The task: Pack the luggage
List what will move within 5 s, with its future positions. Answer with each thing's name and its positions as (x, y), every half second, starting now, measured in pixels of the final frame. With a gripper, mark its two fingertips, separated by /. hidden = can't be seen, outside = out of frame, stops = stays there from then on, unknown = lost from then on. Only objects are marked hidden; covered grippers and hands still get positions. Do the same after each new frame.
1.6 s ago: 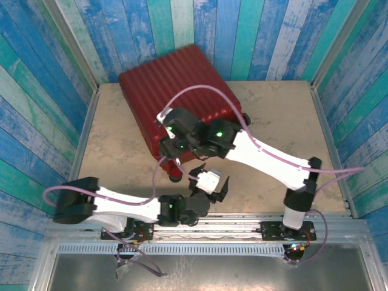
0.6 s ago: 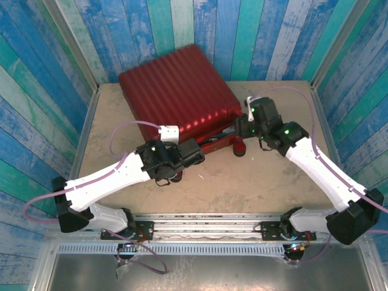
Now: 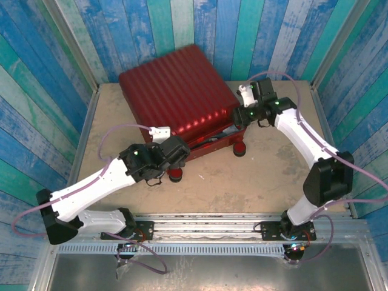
robot's left gripper: (156, 153)/(180, 152) (152, 154)/(175, 152) (153, 158)/(176, 155) (156, 156)/(180, 153) (154, 155)/(176, 153) (147, 147)/(171, 144) (154, 152)/(175, 150) (157, 153)/(175, 151) (158, 154)/(173, 152) stops
robot's right gripper: (231, 117)/(247, 111) (232, 121)/(243, 116) (236, 117)/(245, 112) (242, 125)/(252, 120) (242, 125)/(253, 121) (250, 121)/(267, 118) (217, 156)/(230, 149) (187, 180)/(196, 169) (175, 176)/(182, 165) (174, 164)/(178, 160) (171, 165)/(177, 160)

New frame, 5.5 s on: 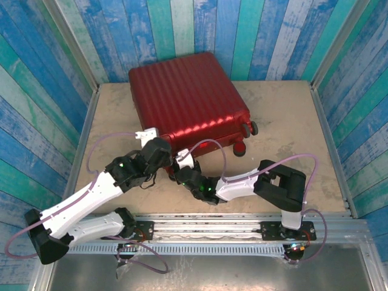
red hard-shell suitcase: (187, 108) (191, 109) (194, 110) stops
robot's left gripper: (158, 151)/(170, 149) (158, 151)/(169, 148) (164, 153)/(178, 152) (161, 154)/(177, 154) (162, 155)/(178, 156) (169, 156)/(183, 156) (169, 156)/(182, 154) (163, 152)/(176, 151) (164, 152)/(176, 151) (164, 152)/(176, 150) (160, 152)/(172, 150)
robot's right gripper: (174, 160)/(184, 156) (179, 159)/(179, 159) (185, 161)/(185, 161) (186, 162)/(186, 162) (188, 163)/(188, 162) (188, 164)/(188, 164) (189, 163)/(189, 163) (197, 161)/(207, 154) (174, 168)/(185, 162) (176, 153)/(180, 153) (199, 150)/(200, 150)

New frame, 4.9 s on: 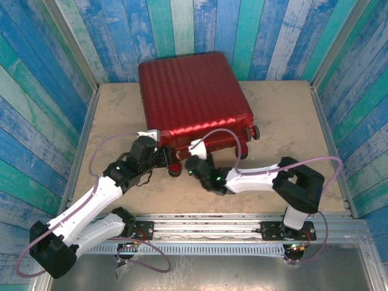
robot's left gripper: (161, 152)/(173, 150) (158, 152)/(171, 151) (158, 152)/(171, 151) (158, 151)/(170, 150) (157, 151)/(170, 150) (157, 151)/(170, 150) (156, 151)/(169, 149) (152, 151)/(164, 148) (151, 150)/(162, 148) (152, 151)/(163, 148) (140, 148)/(150, 143)
robot's right gripper: (193, 151)/(193, 151) (181, 168)/(190, 160) (172, 165)/(182, 156) (168, 164)/(174, 157) (170, 159)/(172, 155) (171, 157)/(173, 155) (172, 156)/(172, 156) (182, 155)/(182, 155) (188, 154)/(188, 154) (200, 158)/(201, 157) (202, 168)/(211, 161)

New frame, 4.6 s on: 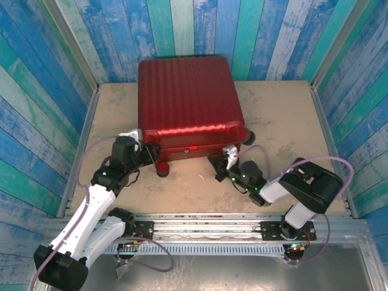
red hard-shell suitcase: (189, 109) (187, 109) (185, 109) (184, 109) (184, 109) (185, 109) (183, 107) (179, 106) (176, 105) (173, 104) (172, 103)
robot's left gripper: (148, 150)/(159, 147) (141, 148)/(150, 143) (143, 148)/(152, 144) (143, 148)/(152, 145) (144, 147)/(153, 144) (144, 148)/(153, 145) (141, 147)/(150, 144) (137, 137)/(145, 133) (131, 138)/(139, 133) stops
robot's right gripper: (209, 157)/(209, 157) (199, 174)/(209, 168) (169, 159)/(185, 153) (171, 155)/(181, 151) (193, 153)/(193, 153) (200, 155)/(200, 155) (219, 154)/(219, 154) (222, 149)/(222, 149) (232, 156)/(232, 155) (223, 153)/(232, 149) (207, 156)/(219, 150)

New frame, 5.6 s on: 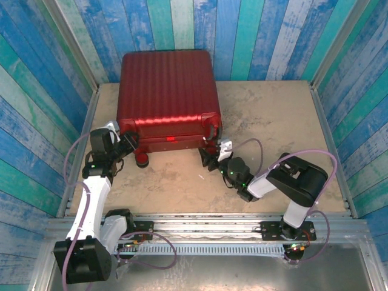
robot's right gripper: (200, 148)/(214, 142) (200, 145)/(215, 139) (202, 139)/(214, 136) (206, 136)/(206, 136) (207, 138)/(207, 138) (218, 134)/(218, 134) (214, 146)/(225, 140) (199, 144)/(213, 136) (198, 138)/(212, 132) (201, 132)/(211, 129) (201, 131)/(205, 129)

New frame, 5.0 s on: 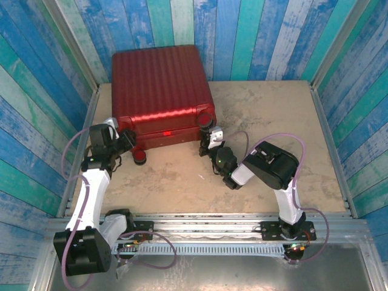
robot's left gripper: (126, 138)/(134, 134) (126, 138)/(134, 134) (124, 138)/(132, 133) (118, 138)/(128, 132) (143, 109)/(162, 107) (193, 130)/(209, 130) (201, 123)/(217, 123) (202, 122)/(213, 121) stops
robot's right gripper: (201, 131)/(204, 129) (205, 131)/(205, 131) (218, 124)/(218, 124) (227, 123)/(231, 122) (247, 124)/(261, 125) (251, 131)/(266, 132) (249, 136)/(264, 136) (232, 150)/(246, 146) (202, 149)/(215, 141) (196, 140)/(209, 132) (196, 140)/(208, 134)

